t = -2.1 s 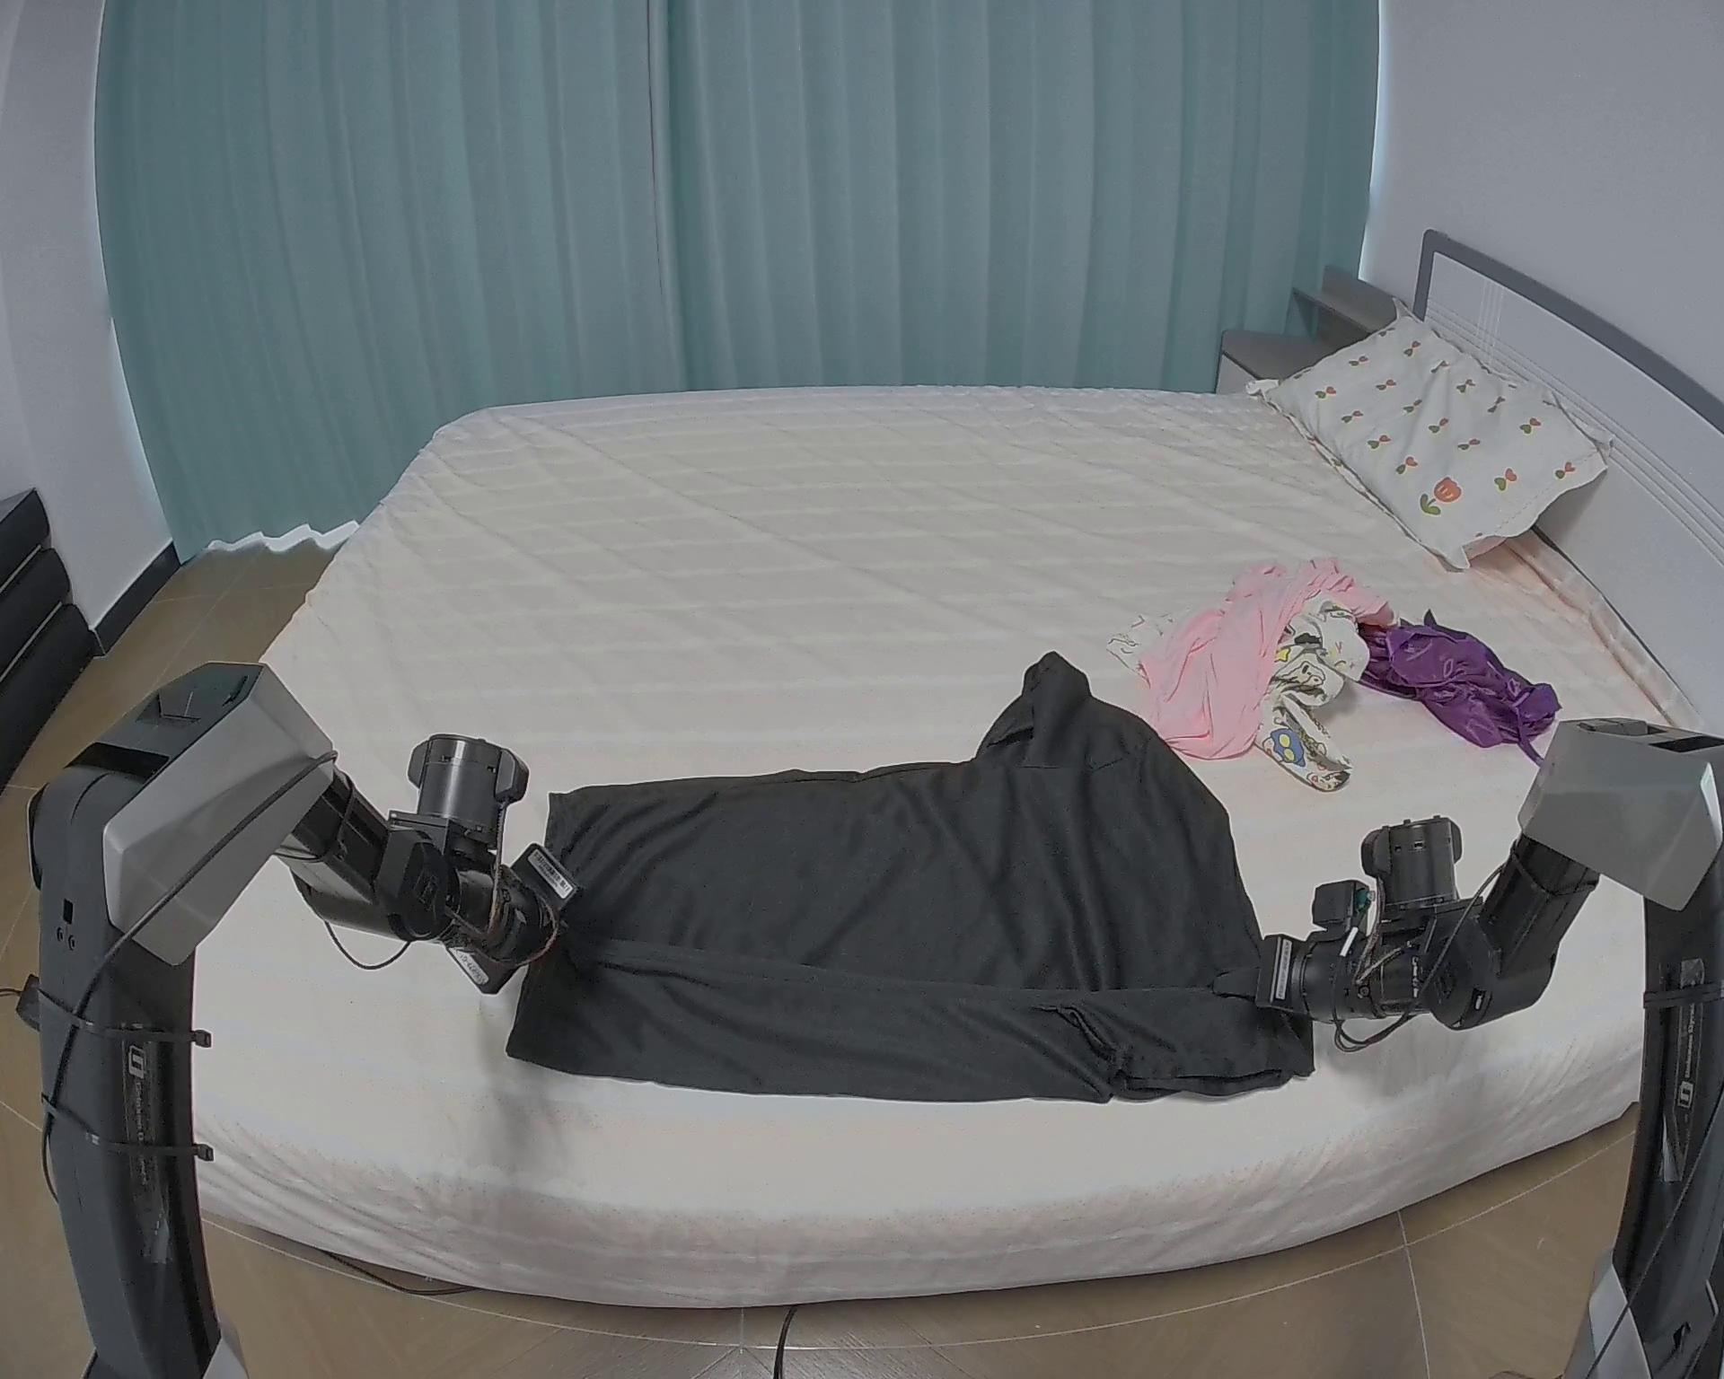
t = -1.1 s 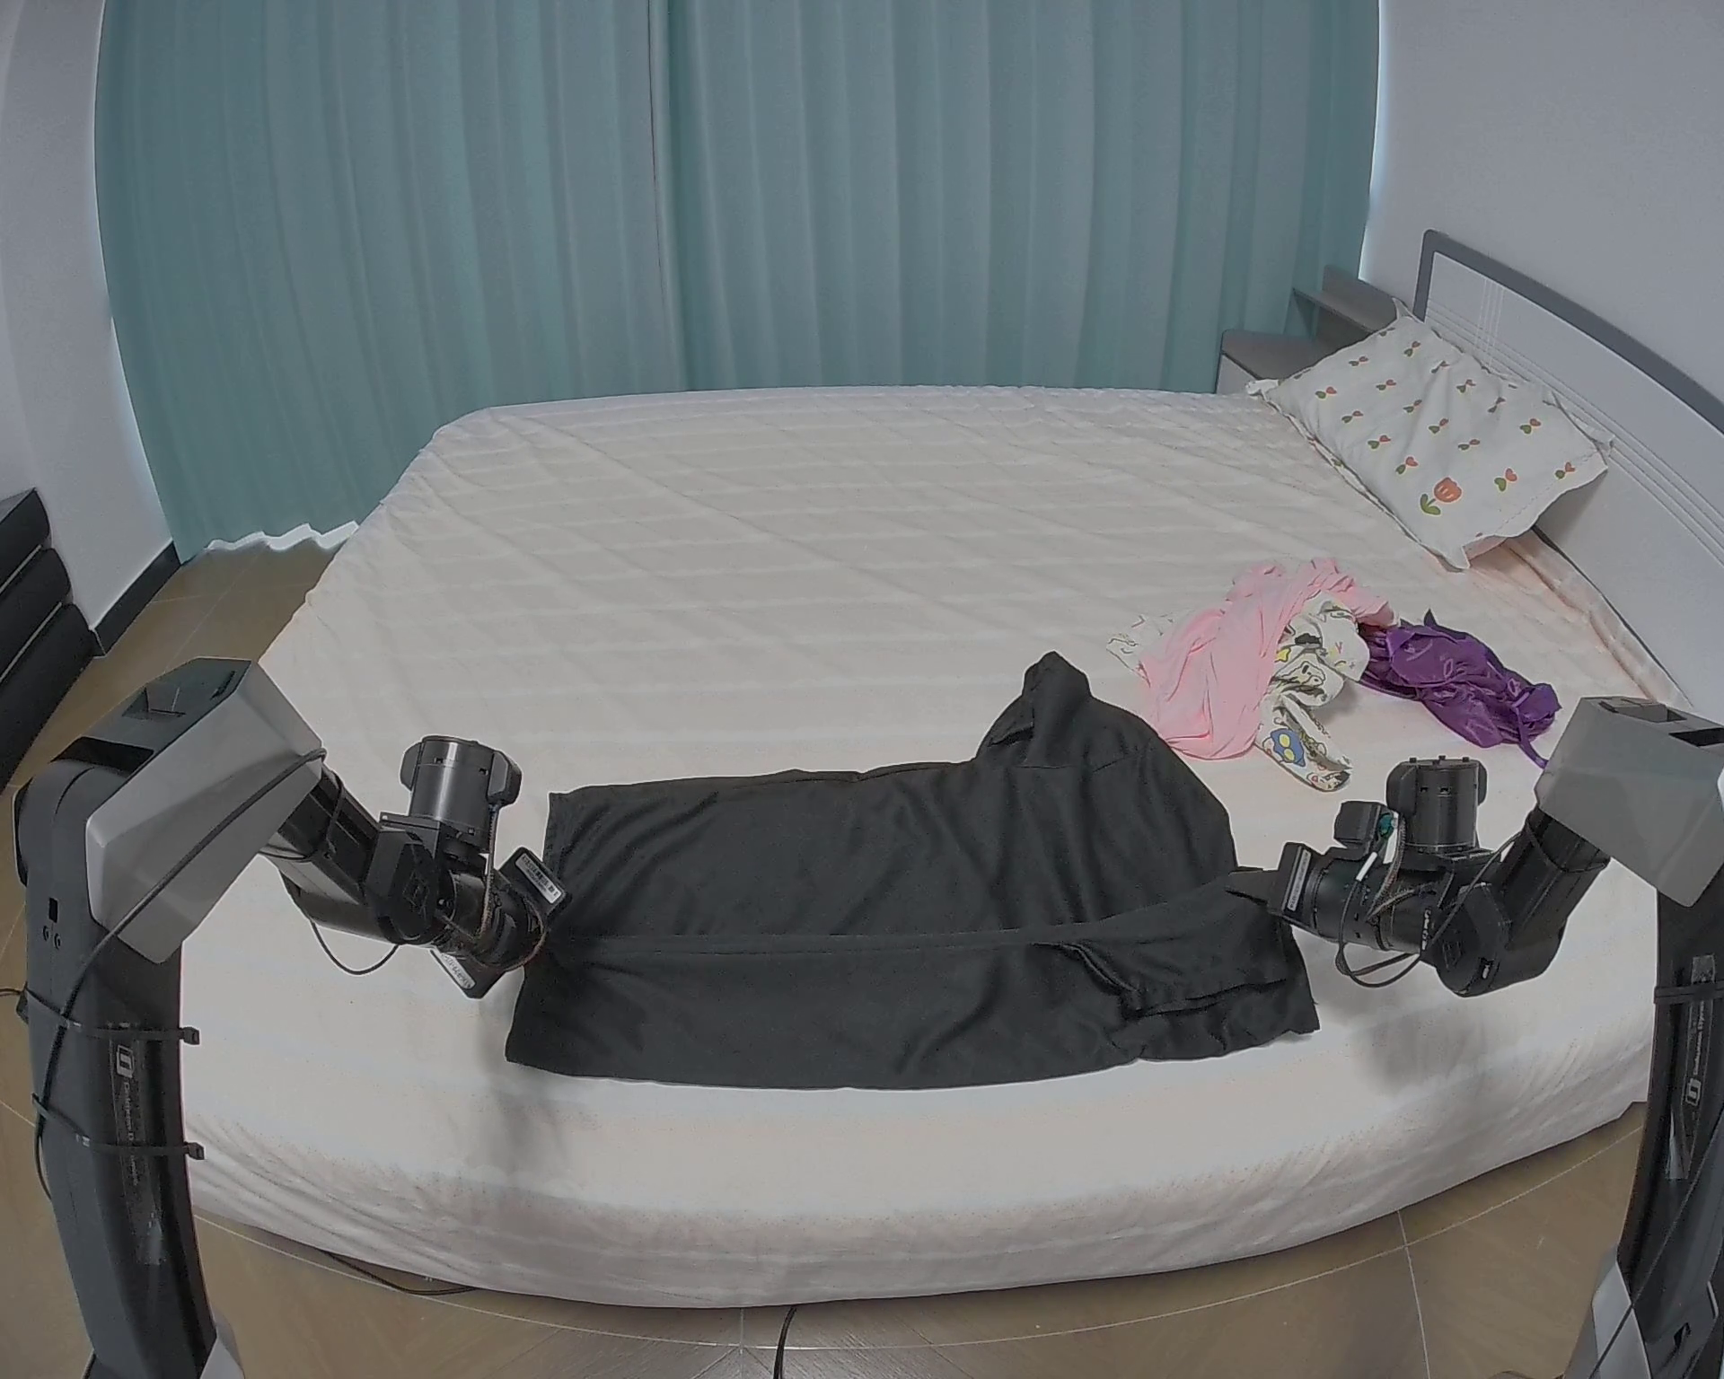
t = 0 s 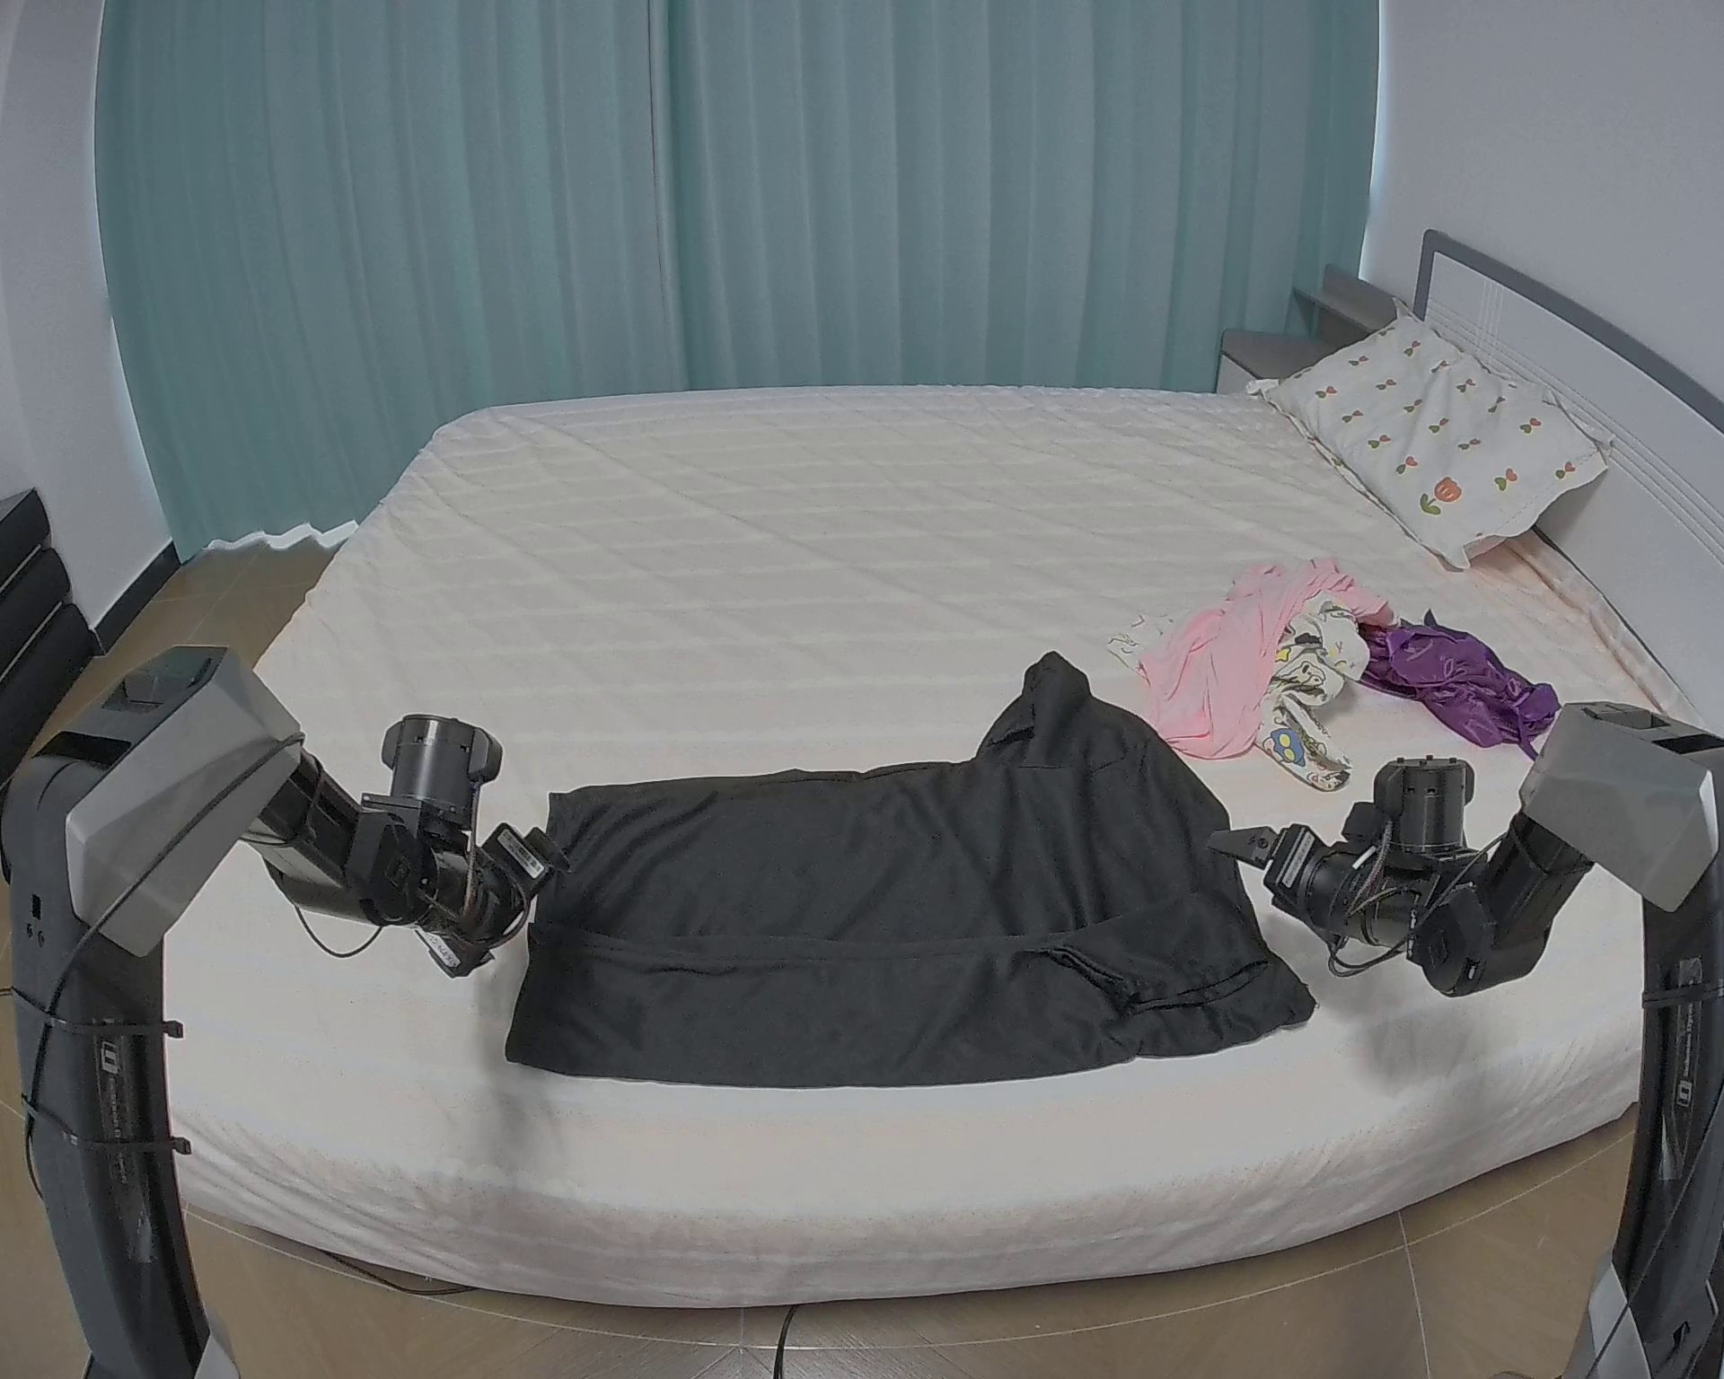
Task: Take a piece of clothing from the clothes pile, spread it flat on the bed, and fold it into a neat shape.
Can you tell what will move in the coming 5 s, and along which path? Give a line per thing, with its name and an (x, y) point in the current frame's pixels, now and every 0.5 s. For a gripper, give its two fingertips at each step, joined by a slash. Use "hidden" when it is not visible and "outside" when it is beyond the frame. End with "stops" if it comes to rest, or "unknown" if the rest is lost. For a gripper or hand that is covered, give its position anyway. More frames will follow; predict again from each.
black shirt: (921, 902) (923, 935) (924, 955) stops
robot's left gripper: (489, 952)/(562, 869) (488, 994)/(551, 896) (488, 1015)/(548, 915) stops
robot's right gripper: (1213, 841)/(1274, 896) (1229, 880)/(1279, 970) (1185, 962)/(1253, 1038) (1161, 972)/(1235, 1040) (1184, 981)/(1210, 1006) (1209, 1003)/(1213, 1007) (1215, 992)/(1219, 996) (1223, 960)/(1228, 964) (1207, 991)/(1261, 1030) (1218, 971)/(1297, 1031) (1241, 1007)/(1274, 1031)

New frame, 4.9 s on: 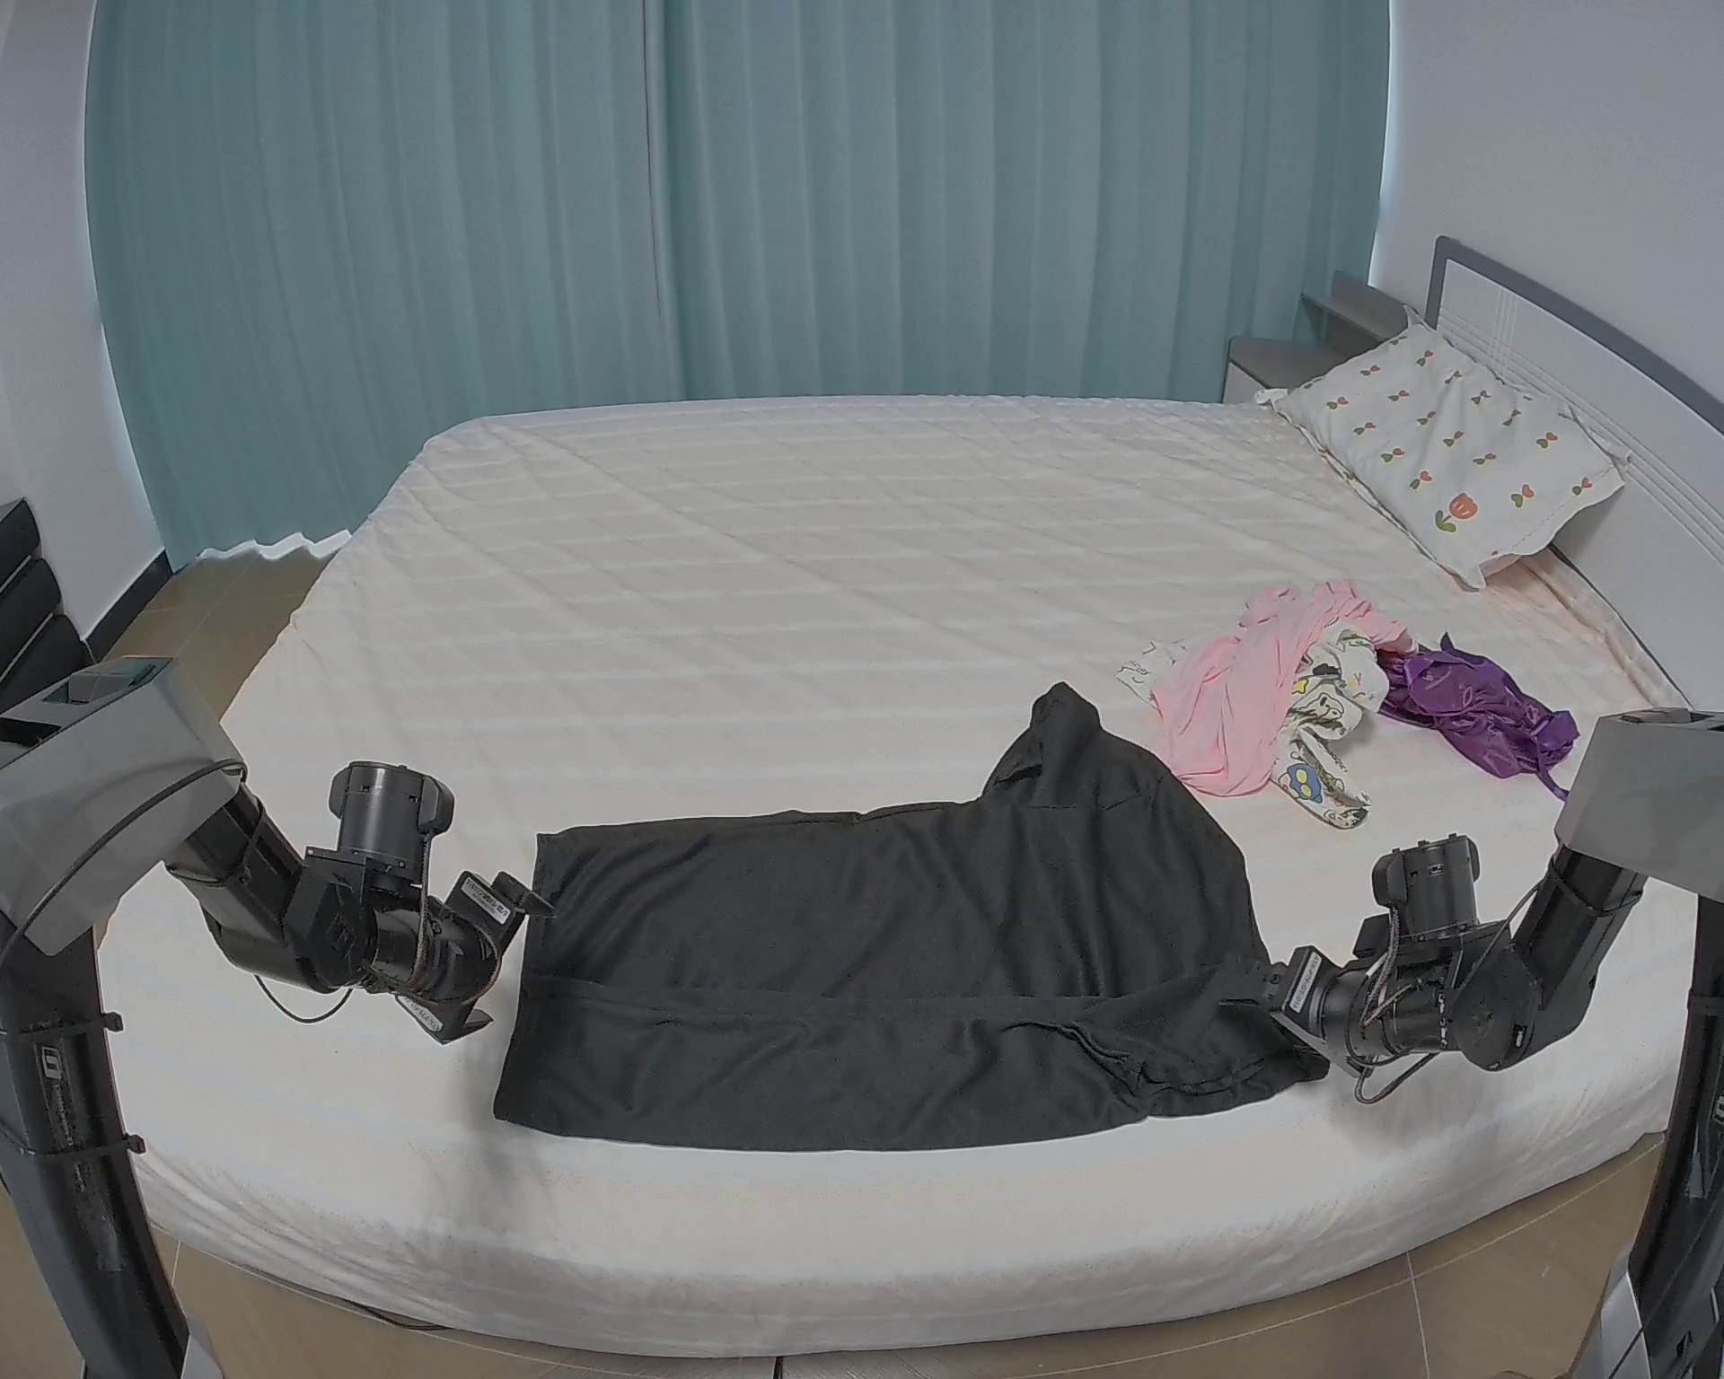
black shirt: (924, 959) (925, 959) (926, 959) (924, 959) (924, 959) (924, 959) (924, 959) (926, 968) (927, 982) stops
robot's left gripper: (488, 1014)/(548, 914) (488, 1014)/(548, 914) (488, 1014)/(548, 915) (488, 1014)/(547, 914) (489, 1013)/(548, 913) (489, 1013)/(548, 913) (489, 1013)/(548, 914) (488, 1015)/(547, 915) (487, 1015)/(547, 916) (493, 1047)/(580, 976) (522, 1031)/(528, 1028)
robot's right gripper: (1227, 991)/(1289, 1038) (1265, 1044)/(1269, 1047) (1261, 1045)/(1311, 1076) (1169, 993)/(1248, 1060) (1074, 953)/(1151, 1018) (1041, 1002)/(1123, 1055) (1037, 1030)/(1120, 1076) (1142, 926)/(1204, 988) (1166, 927)/(1225, 991) stops

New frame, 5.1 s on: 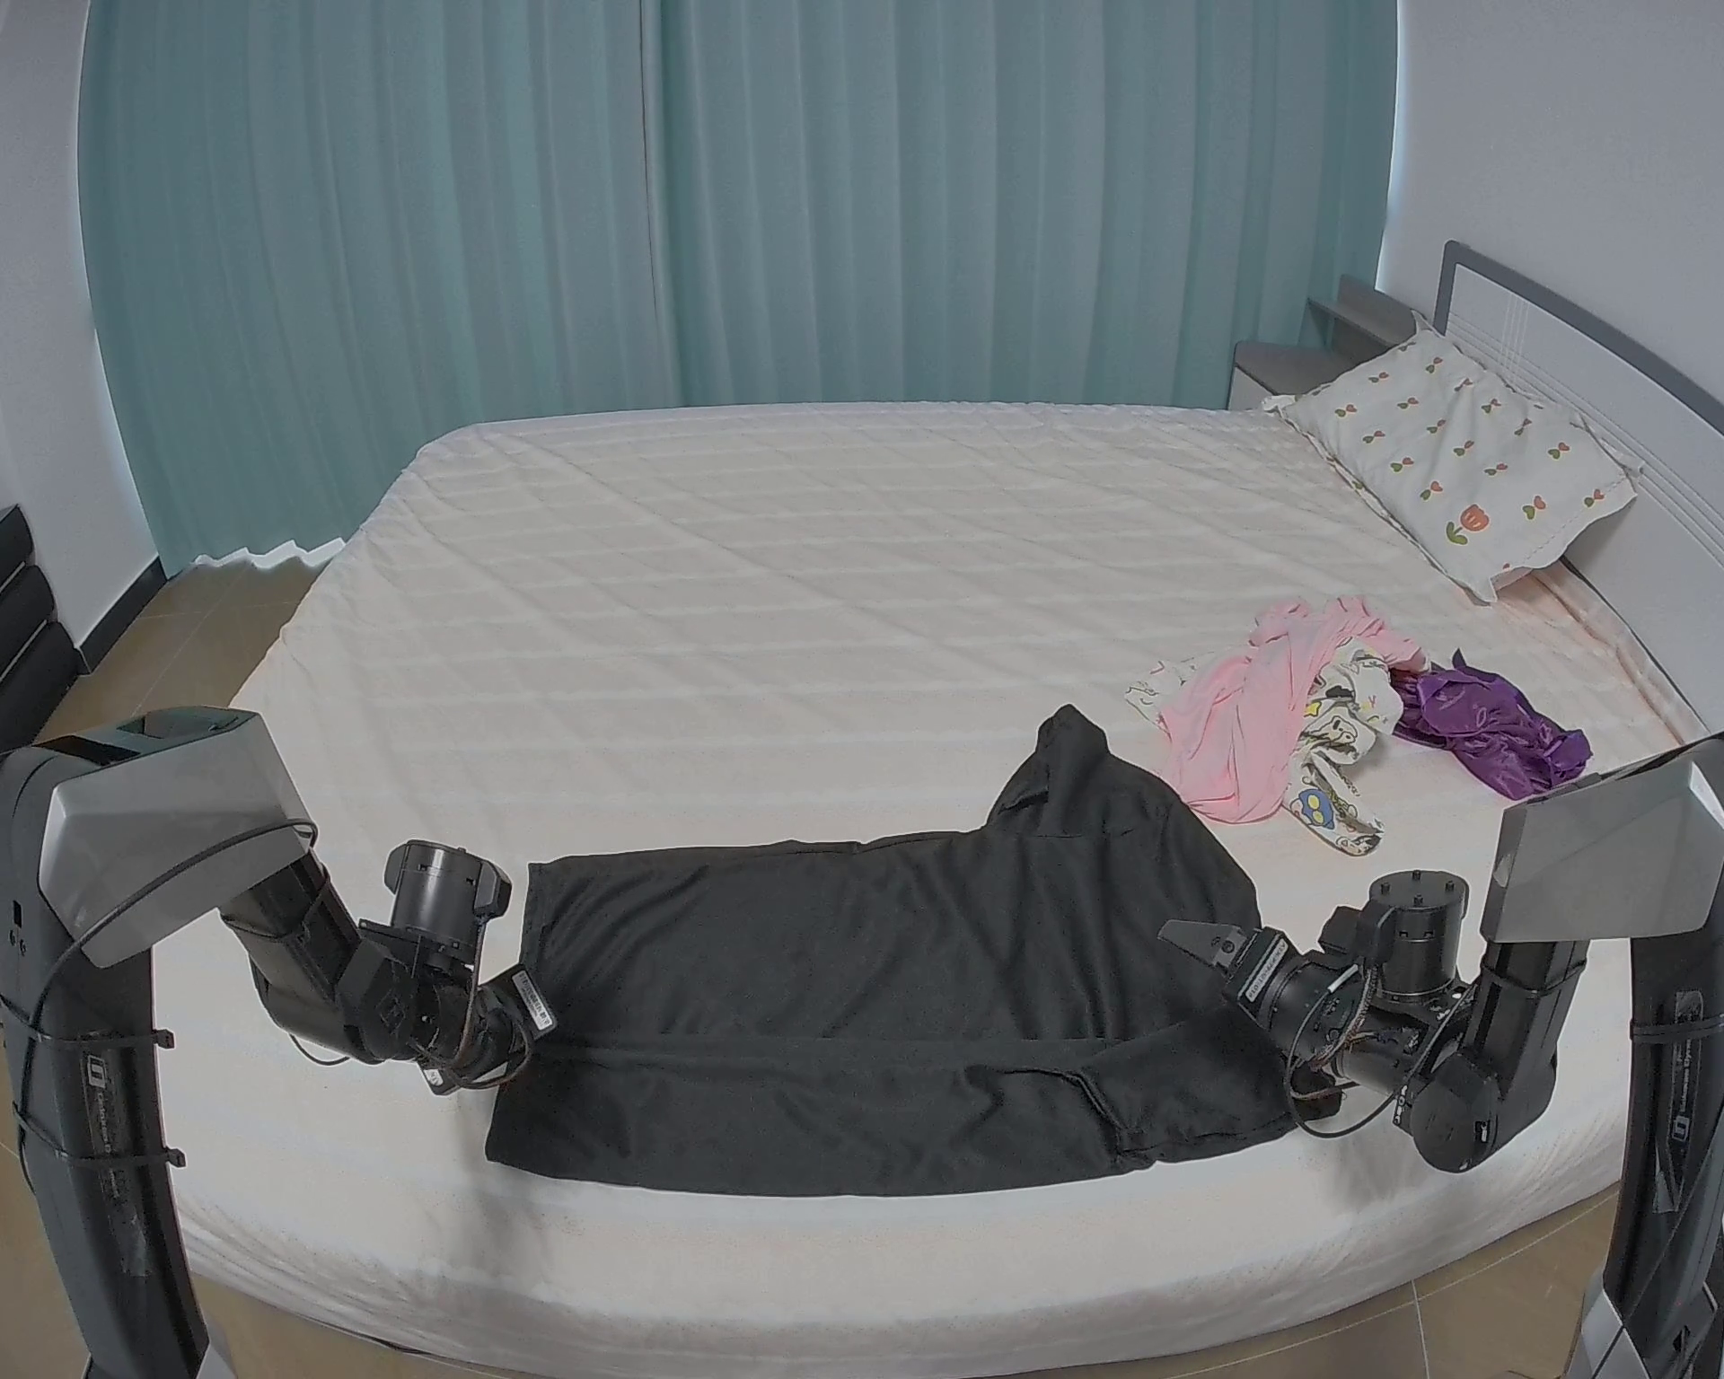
black shirt: (927, 994) (927, 994) (927, 994) (927, 994) (929, 992) (928, 991) (927, 991) (928, 1004) (926, 1021) (903, 1030) (881, 1038)
pink garment: (1266, 703) (1266, 703) (1266, 703) (1266, 703) (1266, 703) (1266, 703) (1266, 703) (1270, 711) (1271, 721) (1256, 728) (1242, 734)
robot's left gripper: (521, 1038)/(526, 1035) (520, 1047)/(525, 1044) (521, 1048)/(526, 1045) (519, 1049)/(525, 1046) (512, 1050)/(518, 1047) (502, 1047)/(522, 1035) (470, 1057)/(557, 988) (466, 1035)/(542, 953) (469, 1031)/(539, 944) (460, 1010)/(527, 920) (446, 939)/(508, 849)
robot's right gripper: (1169, 928)/(1229, 992) (1209, 944)/(1272, 991) (1210, 992)/(1269, 1019) (1252, 990)/(1255, 992) (1261, 946)/(1264, 949) (1255, 950)/(1259, 952) (1247, 900)/(1299, 963) (1264, 883)/(1312, 952) (1262, 885)/(1310, 953) (1258, 888)/(1307, 956) (1244, 900)/(1295, 967)

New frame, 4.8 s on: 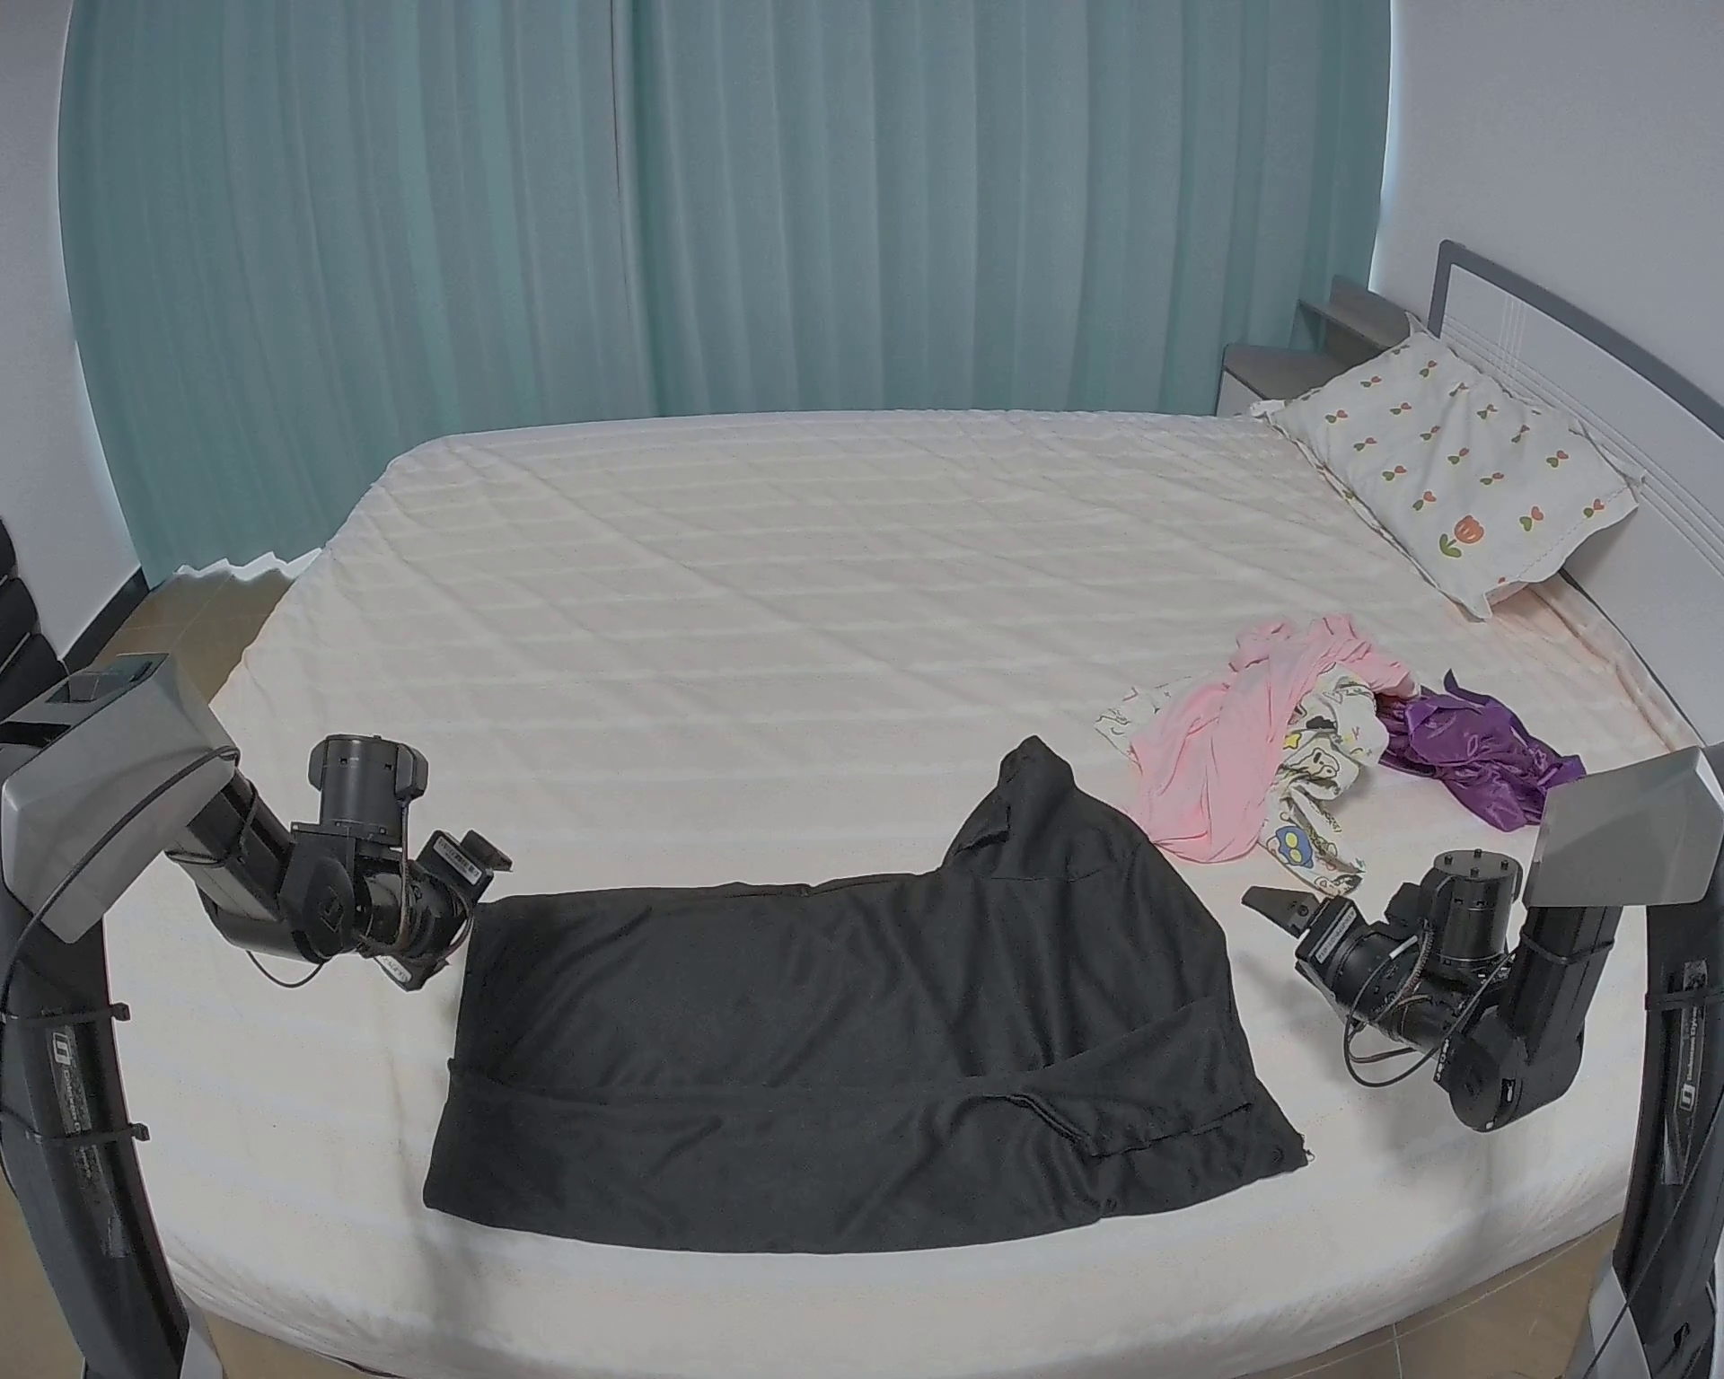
robot's left gripper: (440, 960)/(502, 868) (457, 917)/(528, 844) (477, 928)/(538, 875) (489, 889)/(494, 885) (470, 896)/(474, 891) (465, 897)/(469, 892) (463, 886)/(466, 881) (449, 864)/(453, 858) (443, 865)/(446, 859) (434, 857)/(437, 851) (428, 846)/(431, 841)
robot's right gripper: (1251, 894)/(1301, 961) (1236, 907)/(1287, 973) (1214, 909)/(1268, 972) (1171, 833)/(1237, 889) (1101, 748)/(1180, 785) (1066, 808)/(1132, 831) (1121, 785)/(1125, 787) (1137, 757)/(1141, 759) (1146, 769)/(1150, 771) (1152, 770)/(1155, 772) (1174, 764)/(1178, 766)

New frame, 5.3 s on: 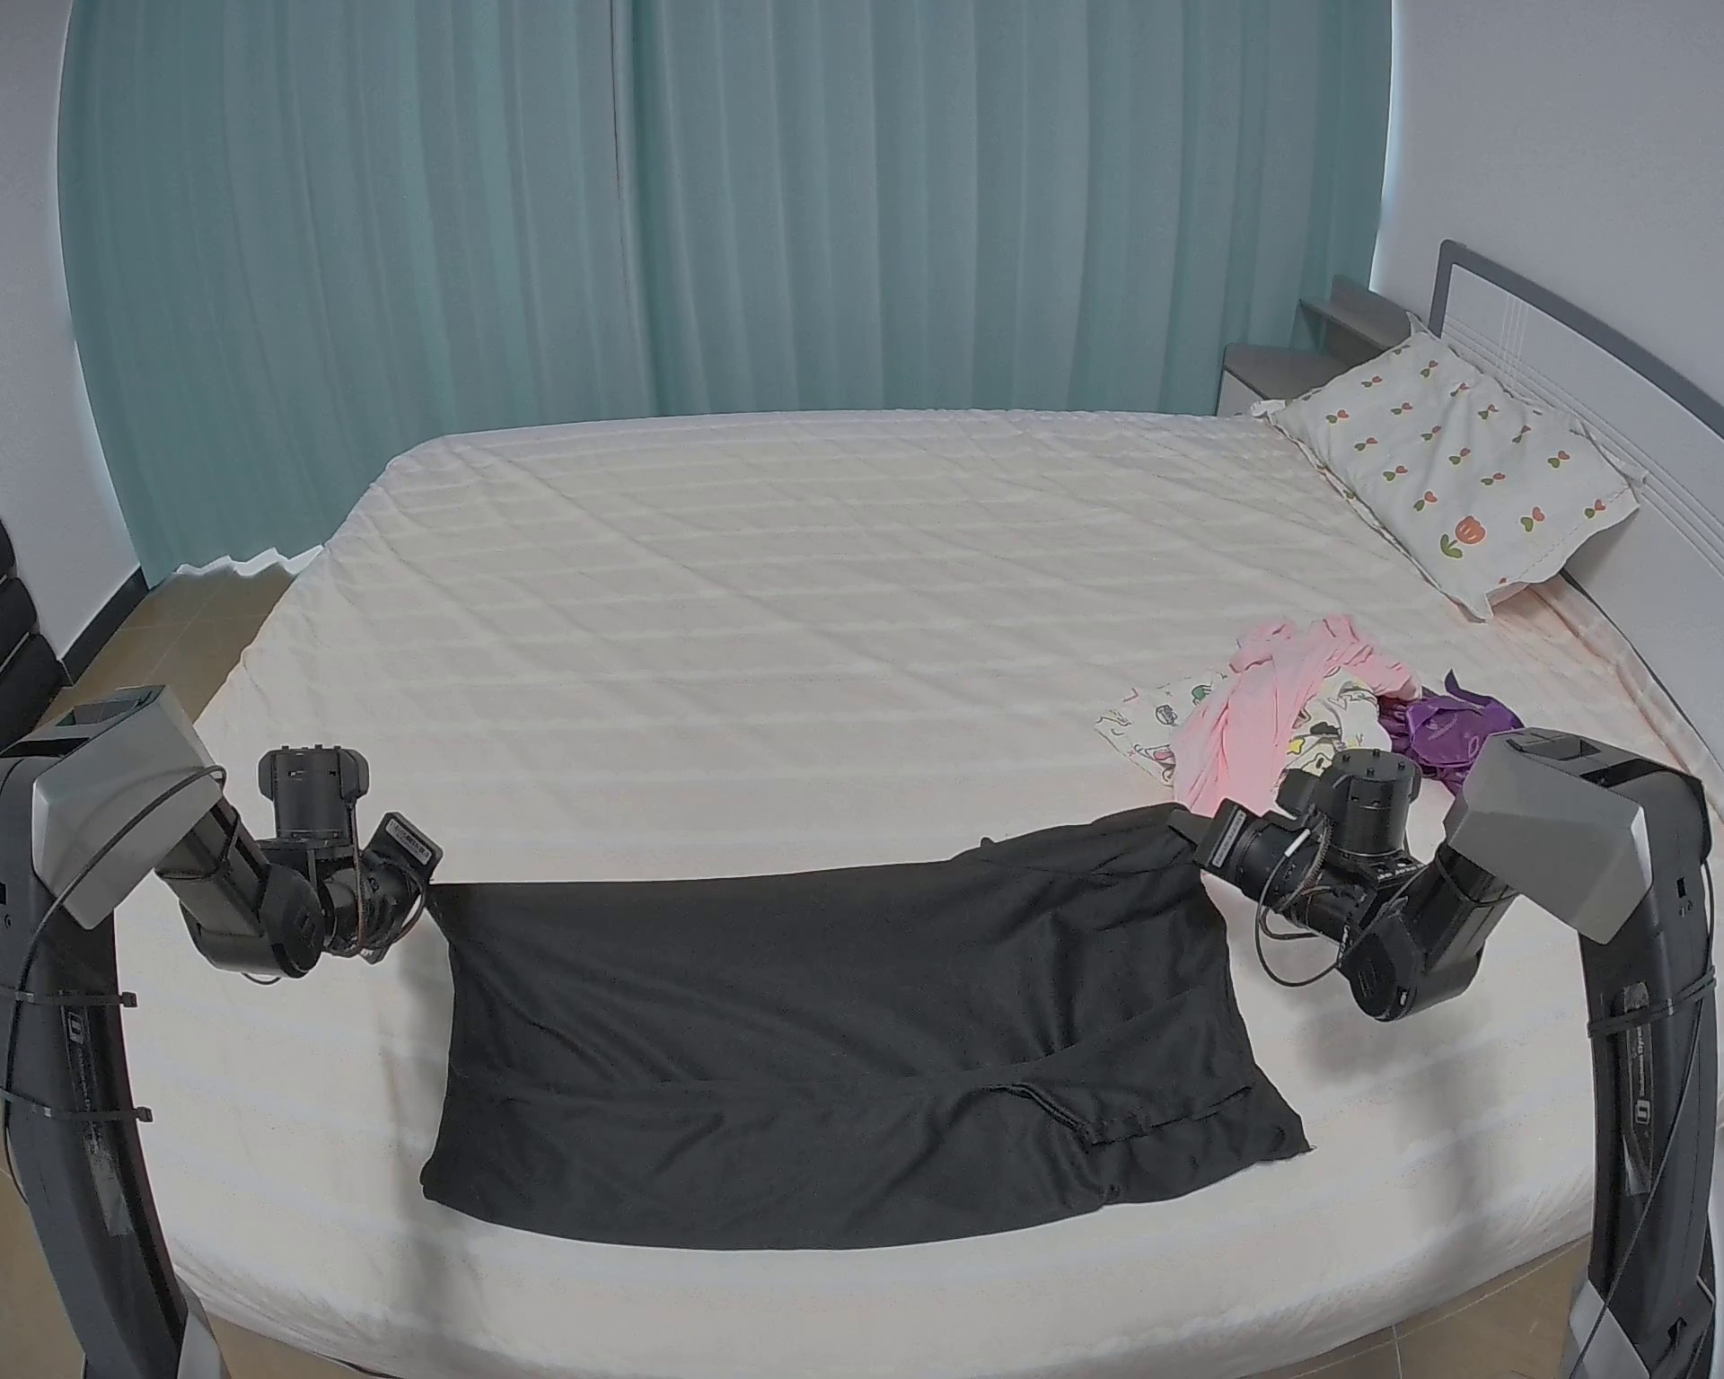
black shirt: (873, 1037) (872, 1061) (871, 1084) stops
robot's left gripper: (422, 879)/(425, 873) (418, 977)/(422, 973) (412, 1036)/(417, 1032) (382, 1090)/(451, 1036) (384, 1073)/(446, 996) (387, 1067)/(446, 988) stops
robot's right gripper: (1178, 814)/(1182, 816) (1195, 917)/(1199, 919) (1210, 986)/(1213, 987) (1187, 988)/(1246, 1003) (1210, 907)/(1267, 950) (1278, 821)/(1281, 825) (1355, 810)/(1376, 847) (1373, 817)/(1424, 875) (1208, 915)/(1267, 945) (1132, 967)/(1195, 986) (1149, 981)/(1182, 990)

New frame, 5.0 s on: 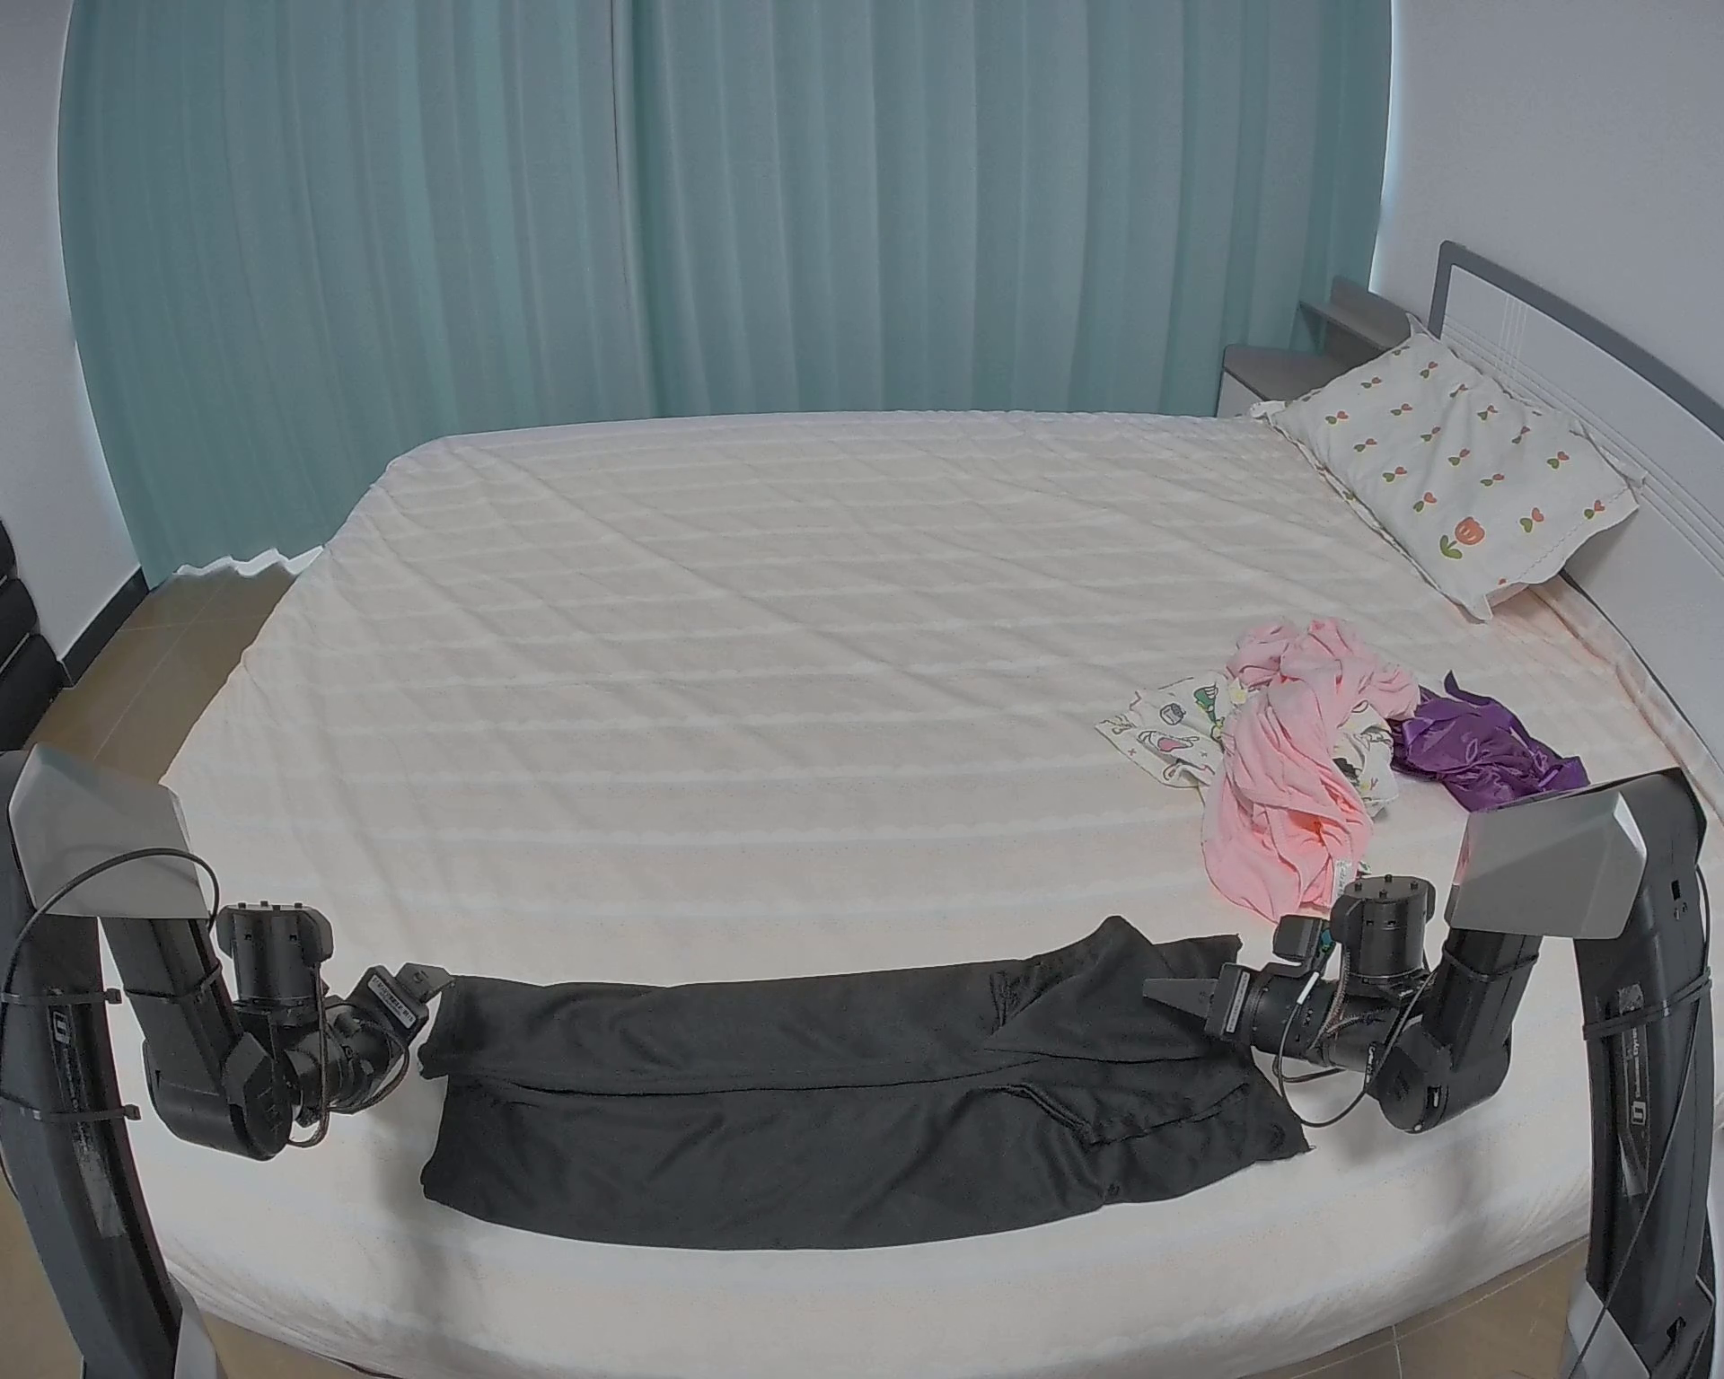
robot's right gripper: (1149, 981)/(1182, 990) (1196, 1019)/(1199, 1019) (1188, 1042)/(1234, 1047) (1188, 980)/(1250, 998) (1103, 948)/(1179, 970) (982, 951)/(1083, 935) (1004, 989)/(1041, 976) (1004, 935)/(1010, 933) (938, 924)/(1035, 905) (1038, 906)/(1130, 919) (1103, 936)/(1187, 956)

